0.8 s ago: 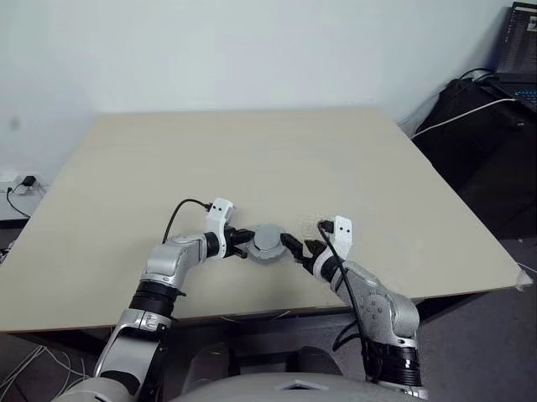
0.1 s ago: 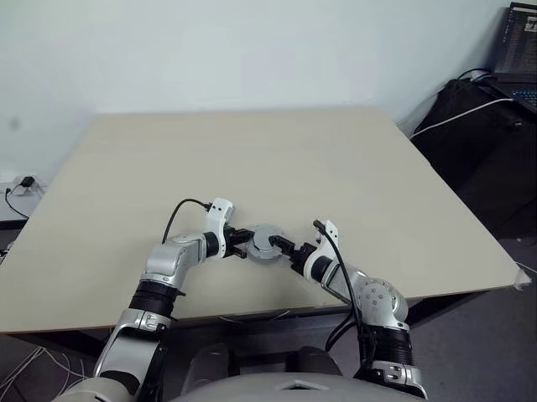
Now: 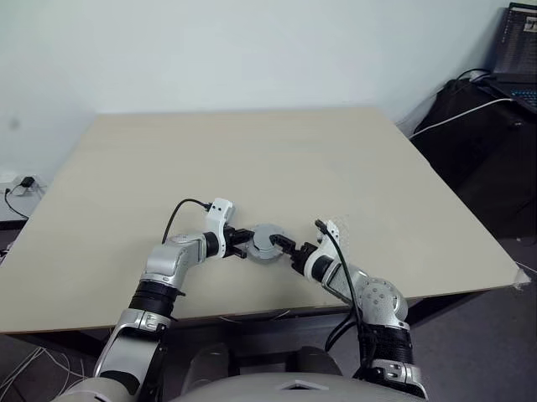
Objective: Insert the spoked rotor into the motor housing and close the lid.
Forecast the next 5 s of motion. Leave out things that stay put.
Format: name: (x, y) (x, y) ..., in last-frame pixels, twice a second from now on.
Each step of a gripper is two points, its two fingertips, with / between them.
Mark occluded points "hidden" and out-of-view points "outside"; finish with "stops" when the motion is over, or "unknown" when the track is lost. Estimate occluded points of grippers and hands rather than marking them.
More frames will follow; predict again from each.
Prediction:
gray round motor housing with lid: (266, 242) (264, 243) (263, 244) (261, 243) (260, 243) (259, 242) (260, 239) (253, 227) (244, 230) (235, 237) (230, 241)
left gripper: (254, 234)/(251, 243) (253, 234)/(250, 243) (251, 234)/(248, 244) (248, 235)/(246, 244) (247, 235)/(244, 244) (236, 212)/(238, 233) (214, 236)/(212, 249) (220, 242)/(218, 252) (222, 238)/(221, 249) stops
right gripper: (269, 237)/(283, 248) (266, 238)/(278, 253) (263, 240)/(274, 259) (267, 245)/(272, 254) (267, 246)/(271, 254) (266, 246)/(271, 254) (267, 243)/(272, 252) (262, 231)/(265, 241) (254, 234)/(258, 244) (246, 242)/(251, 251) (242, 246)/(247, 254)

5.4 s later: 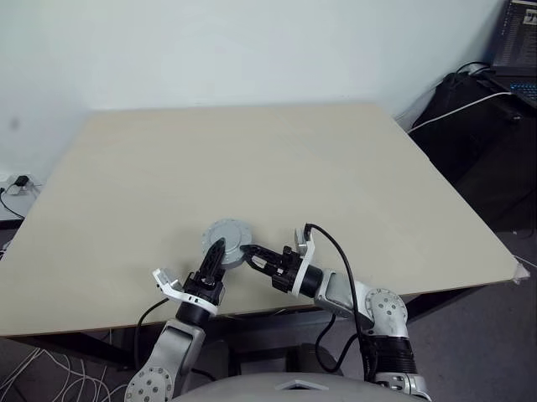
gray round motor housing with lid: (227, 243) (219, 242) (192, 223) (183, 208) (185, 207) (188, 209) (190, 210) stops
left gripper: (224, 238)/(223, 247) (216, 237)/(216, 247) (190, 219)/(190, 228) (182, 202)/(182, 211) (185, 200)/(184, 209) (188, 201)/(186, 210) (191, 201)/(189, 211) (205, 237)/(182, 239) (211, 252)/(177, 249) (208, 250)/(171, 247) (206, 248)/(168, 246)
right gripper: (240, 247)/(244, 255) (240, 243)/(247, 253) (248, 241)/(268, 234) (261, 250)/(287, 230) (263, 253)/(289, 232) (263, 255)/(288, 233) (263, 256)/(288, 234) (273, 255)/(299, 236) (286, 252)/(315, 237) (299, 251)/(332, 240) (306, 249)/(341, 240)

